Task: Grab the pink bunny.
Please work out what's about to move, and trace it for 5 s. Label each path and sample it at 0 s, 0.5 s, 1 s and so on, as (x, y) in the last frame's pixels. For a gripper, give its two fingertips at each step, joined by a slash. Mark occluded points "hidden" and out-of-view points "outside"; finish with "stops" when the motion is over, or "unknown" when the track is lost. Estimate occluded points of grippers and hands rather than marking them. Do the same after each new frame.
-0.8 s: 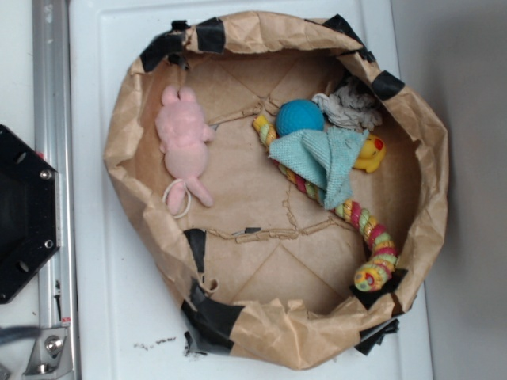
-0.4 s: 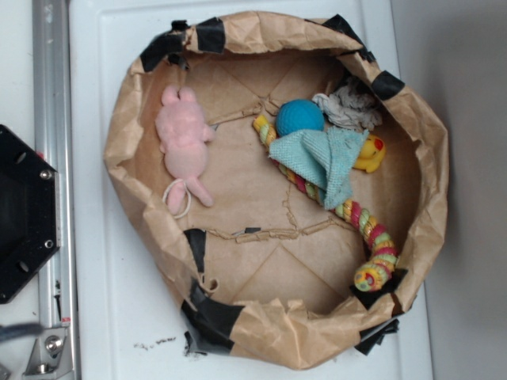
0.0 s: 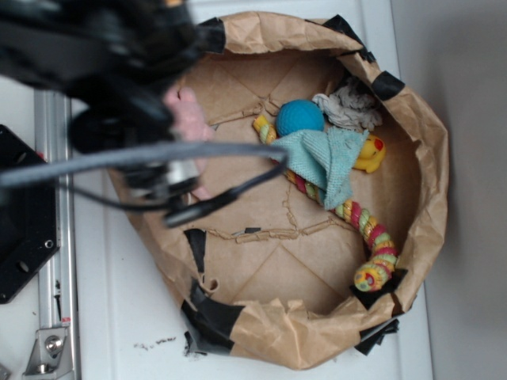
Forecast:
pink plush bunny: (184, 147) (184, 147) (184, 147) (184, 147) (184, 147) (184, 147) (184, 147) (184, 147) (182, 145) (231, 158) (280, 172)
black robot gripper: (143, 91)/(158, 180) (168, 100)/(187, 193) (194, 110)/(216, 205) (213, 113)/(235, 210) (185, 112)/(208, 207) (166, 111)/(196, 201) (155, 112)/(196, 191) (158, 114)/(216, 175) (165, 126)/(205, 162) (218, 144)/(246, 171) (267, 156)/(294, 185)

